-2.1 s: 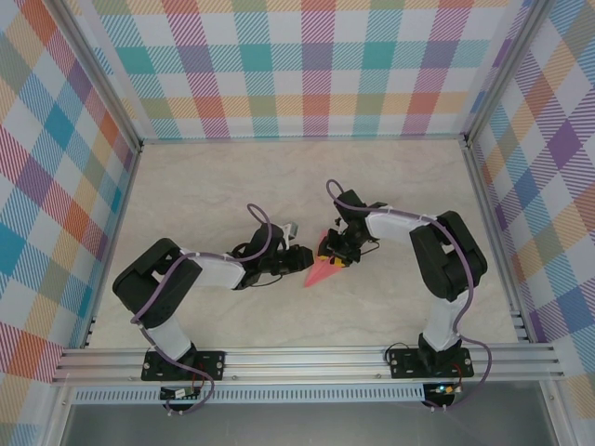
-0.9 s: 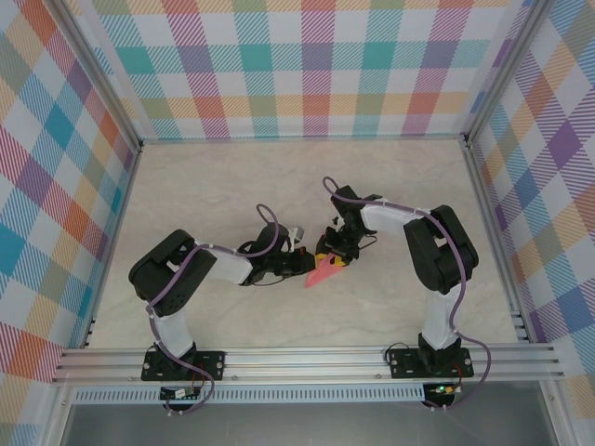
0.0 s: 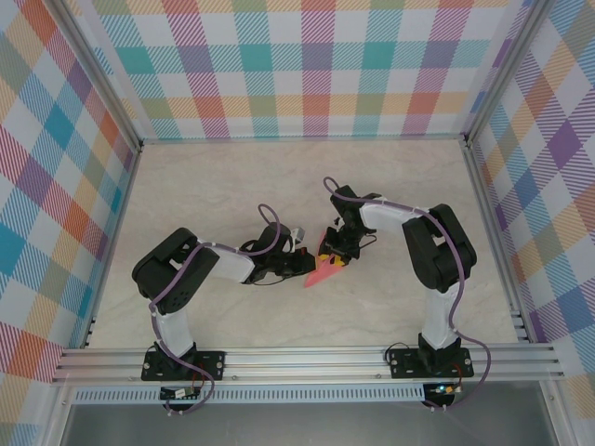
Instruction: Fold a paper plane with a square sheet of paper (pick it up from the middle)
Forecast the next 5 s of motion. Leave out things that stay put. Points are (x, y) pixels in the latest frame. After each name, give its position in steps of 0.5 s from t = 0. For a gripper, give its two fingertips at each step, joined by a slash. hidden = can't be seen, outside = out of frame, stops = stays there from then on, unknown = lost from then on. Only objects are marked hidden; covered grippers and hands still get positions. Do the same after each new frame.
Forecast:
robot's right gripper: (324, 262)/(333, 266) (323, 262)/(333, 267) (323, 262)/(333, 267) (323, 263)/(333, 267) (323, 262)/(333, 266) (327, 247)/(338, 252) (323, 257)/(323, 257) (322, 261)/(322, 261) (323, 262)/(323, 262) (320, 266)/(320, 266) (321, 259)/(321, 259)

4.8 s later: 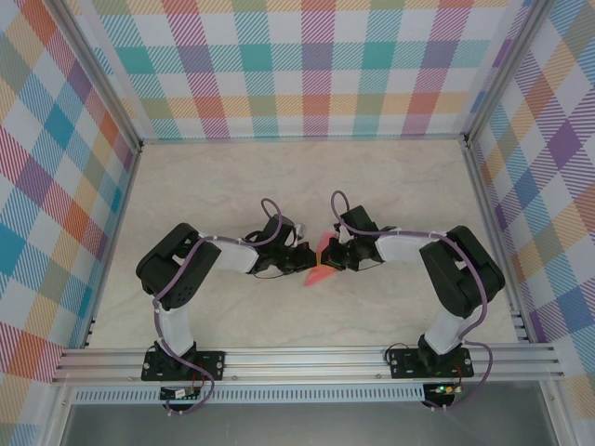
robot's right gripper: (322, 263)/(322, 263) (322, 258)/(322, 258) (329, 252)/(329, 252) (333, 245)/(333, 245) (338, 240)/(338, 240) (341, 236)/(341, 236) (343, 226)/(343, 226) (326, 252)/(326, 252) (327, 257)/(327, 257) stops

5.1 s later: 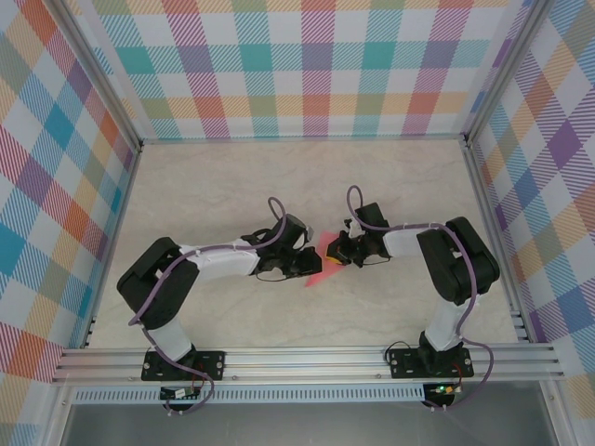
robot's left gripper: (319, 270)/(321, 270) (317, 275)/(320, 275) (315, 275)/(317, 275) (314, 276)/(316, 276) (314, 278)/(315, 277) (313, 279)/(314, 278) (311, 282)/(313, 282) (309, 282)/(310, 282) stops
robot's right gripper: (326, 257)/(326, 257) (325, 257)/(325, 257) (325, 257)/(325, 257) (325, 257)/(325, 257) (325, 257)/(325, 257) (325, 257)/(325, 257) (325, 257)/(325, 257) (324, 257)/(324, 257) (327, 256)/(327, 257) (313, 264)/(314, 264) (316, 269)/(316, 269)

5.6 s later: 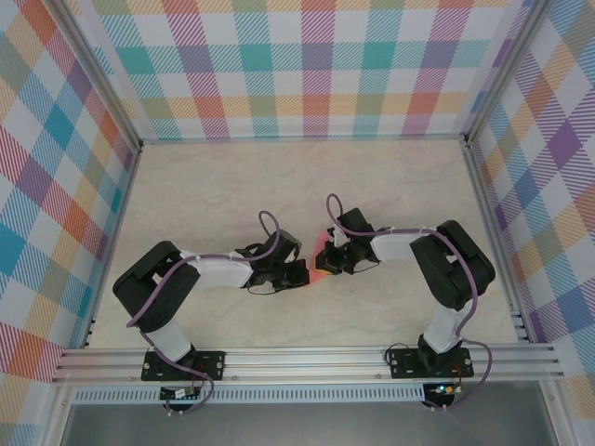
robot's left gripper: (308, 281)/(308, 281) (307, 281)/(307, 281) (307, 281)/(307, 281) (307, 281)/(307, 281) (307, 281)/(307, 281) (307, 281)/(307, 281) (307, 281)/(307, 281) (306, 283)/(306, 283) (300, 288)/(300, 288) (271, 259)/(285, 255) (256, 255)/(279, 246)
robot's right gripper: (316, 269)/(316, 269) (311, 272)/(311, 272) (314, 269)/(314, 270) (334, 250)/(334, 250) (346, 238)/(346, 238) (347, 229)/(347, 229) (315, 265)/(315, 265) (314, 267)/(314, 267) (313, 266)/(314, 266) (320, 238)/(332, 244) (327, 248)/(339, 256)

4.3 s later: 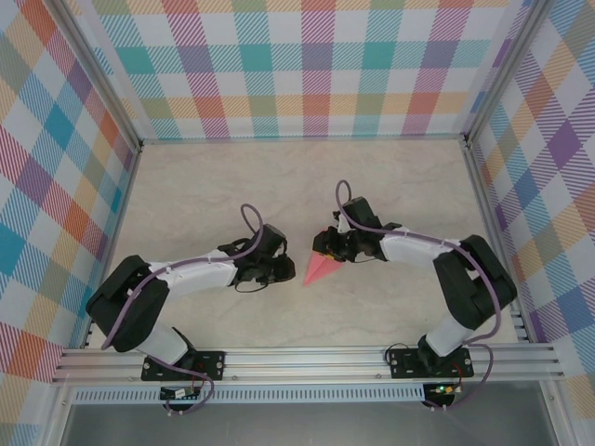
pink folded paper: (326, 255) (326, 255) (321, 243) (315, 230) (310, 218) (308, 219) (305, 221) (265, 218) (247, 229) (252, 238) (262, 245)
robot's left gripper: (286, 273)/(291, 272) (259, 254)/(280, 247) (252, 256)/(280, 245) (253, 255)/(277, 240) (280, 238)/(291, 224) (297, 233)/(300, 227) (298, 229)/(299, 229) (269, 225)/(269, 225) (237, 235)/(237, 235) (265, 249)/(275, 251) (246, 240)/(271, 233)
robot's right gripper: (313, 249)/(320, 253) (328, 243)/(342, 252) (322, 247)/(329, 252) (319, 236)/(319, 236) (308, 214)/(309, 214) (304, 211)/(304, 212) (304, 215)/(308, 222) (328, 218)/(350, 229) (339, 228)/(363, 239) (342, 231)/(367, 242) (322, 244)/(348, 251)

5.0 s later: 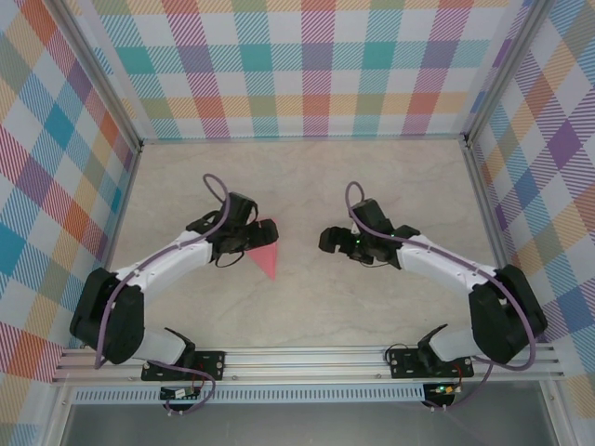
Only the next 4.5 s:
pink folded paper: (262, 245) (269, 246) (277, 247) (283, 247) (286, 247) (290, 246) (290, 246) stops
robot's left gripper: (247, 240)/(272, 233) (206, 261)/(230, 244) (204, 263)/(227, 244) (211, 262)/(234, 244) (227, 259)/(246, 242) (247, 261)/(263, 247) (270, 261)/(283, 251) (281, 257)/(287, 252) (284, 255)/(284, 255) (284, 247)/(284, 247)
robot's right gripper: (323, 244)/(348, 251) (255, 254)/(279, 255) (253, 262)/(274, 262) (290, 264)/(307, 260) (285, 250)/(301, 250) (293, 252)/(307, 255) (296, 248)/(308, 254) (297, 247)/(308, 254) (306, 250)/(320, 251) (293, 263)/(306, 252)

